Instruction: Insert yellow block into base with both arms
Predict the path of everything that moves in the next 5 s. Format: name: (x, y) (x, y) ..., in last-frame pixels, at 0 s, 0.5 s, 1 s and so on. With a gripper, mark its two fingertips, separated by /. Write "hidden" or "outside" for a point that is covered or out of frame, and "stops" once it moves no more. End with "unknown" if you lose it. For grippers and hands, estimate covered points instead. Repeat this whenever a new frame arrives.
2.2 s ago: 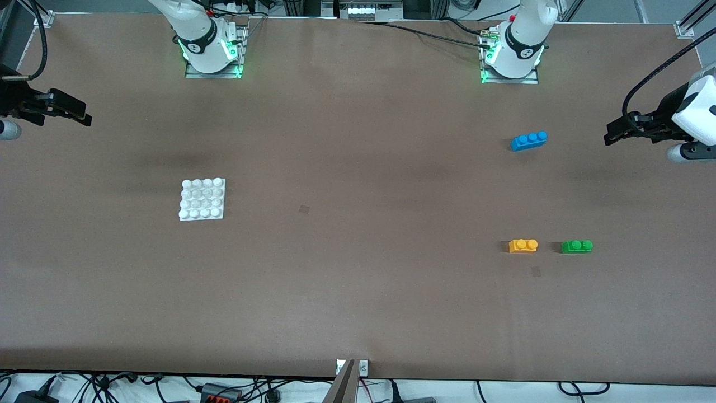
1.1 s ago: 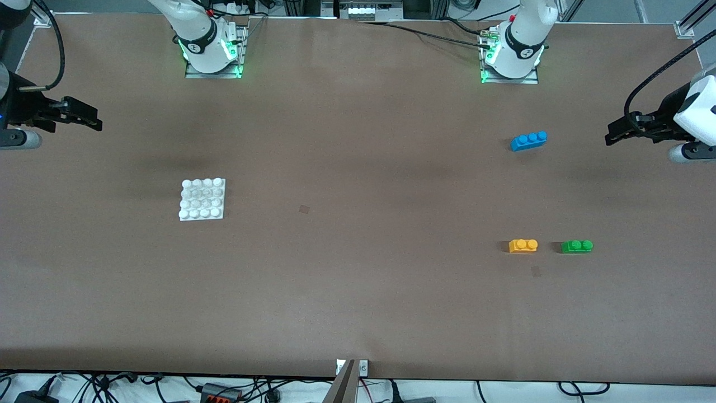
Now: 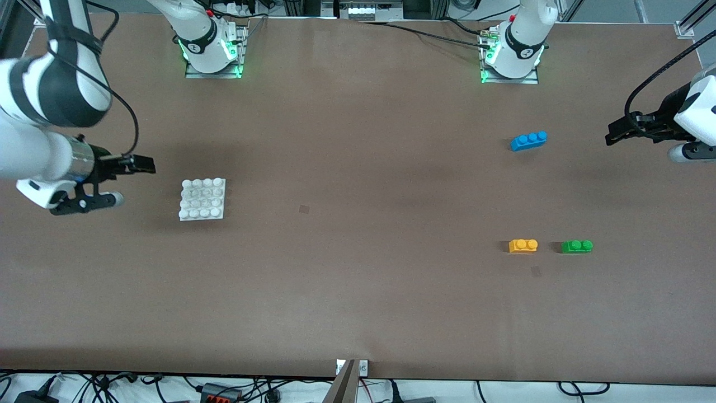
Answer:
white studded base: (202, 199) (202, 199) (202, 199) (202, 199) (202, 199) (206, 199) (212, 198) (239, 194) (286, 190) (323, 190) (348, 191)
robot's right gripper: (115, 174)/(151, 168) (147, 192)/(176, 189) (169, 194)/(193, 192) (170, 193)/(197, 192) (175, 196)/(200, 195) (181, 197)/(199, 196) (186, 197)/(204, 196) (212, 196)/(230, 193) (265, 190)/(280, 188) (306, 188)/(321, 187) (329, 190)/(343, 190)

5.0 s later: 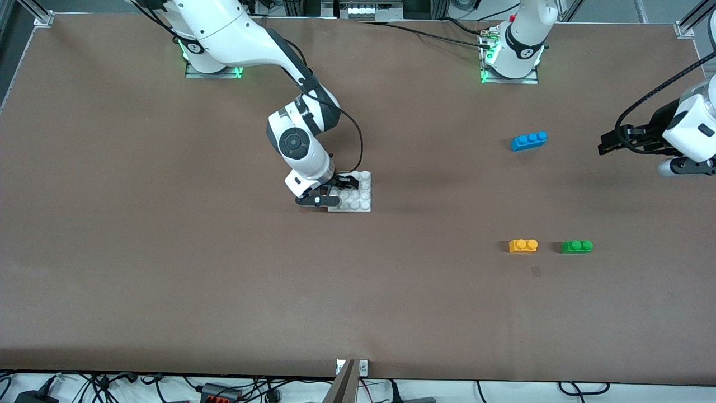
white studded base: (349, 191) (368, 193) (375, 196) stops
robot's left gripper: (600, 152)/(642, 150) (568, 191)/(606, 191) (532, 223)/(566, 223) (516, 238)/(547, 239) (511, 239)/(541, 241) (507, 240)/(537, 242) (508, 242)/(538, 245) (508, 244)/(538, 246) (507, 243)/(536, 246) (510, 247)/(536, 249) (512, 248)/(533, 250)
robot's right gripper: (329, 190)/(343, 190) (350, 190)/(365, 190) (350, 195)/(366, 195) (310, 189)/(329, 190) (226, 178)/(249, 175) (135, 163)/(174, 152) (69, 128)/(112, 117) (32, 115)/(78, 110) (39, 116)/(85, 113) (45, 120)/(91, 117) (51, 124)/(95, 121)

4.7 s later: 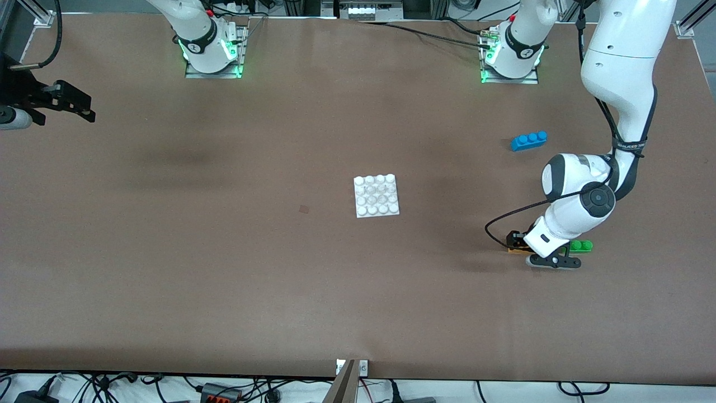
yellow block: (521, 246) (521, 246) (522, 248) (519, 246) hidden hidden hidden hidden hidden hidden (381, 187)
robot's left gripper: (511, 247)/(534, 249) (512, 248)/(533, 250) (513, 249)/(534, 252) (506, 245)/(529, 249) (454, 223)/(477, 228) (416, 207)/(439, 210) (375, 192)/(397, 194) (370, 191)/(391, 192) stops

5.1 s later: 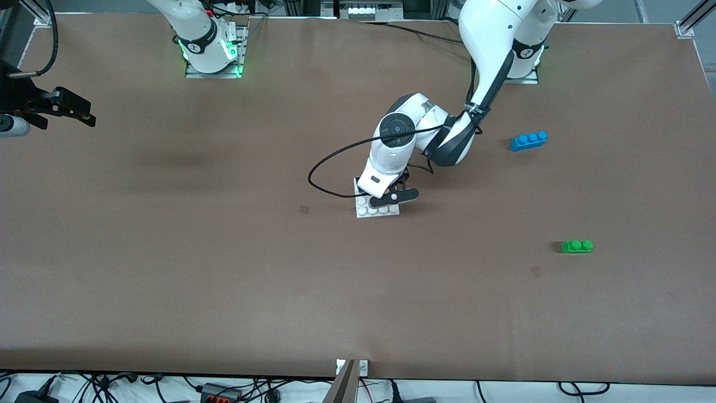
robot's left gripper: (368, 191)/(388, 187) (370, 191)/(390, 187) (368, 191)/(388, 187) (367, 190)/(387, 187) (367, 190)/(387, 187) (365, 189)/(386, 186) (362, 188)/(388, 185) (390, 198)/(420, 190) (462, 213)/(495, 202) (551, 198)/(588, 190) (582, 165)/(624, 159)

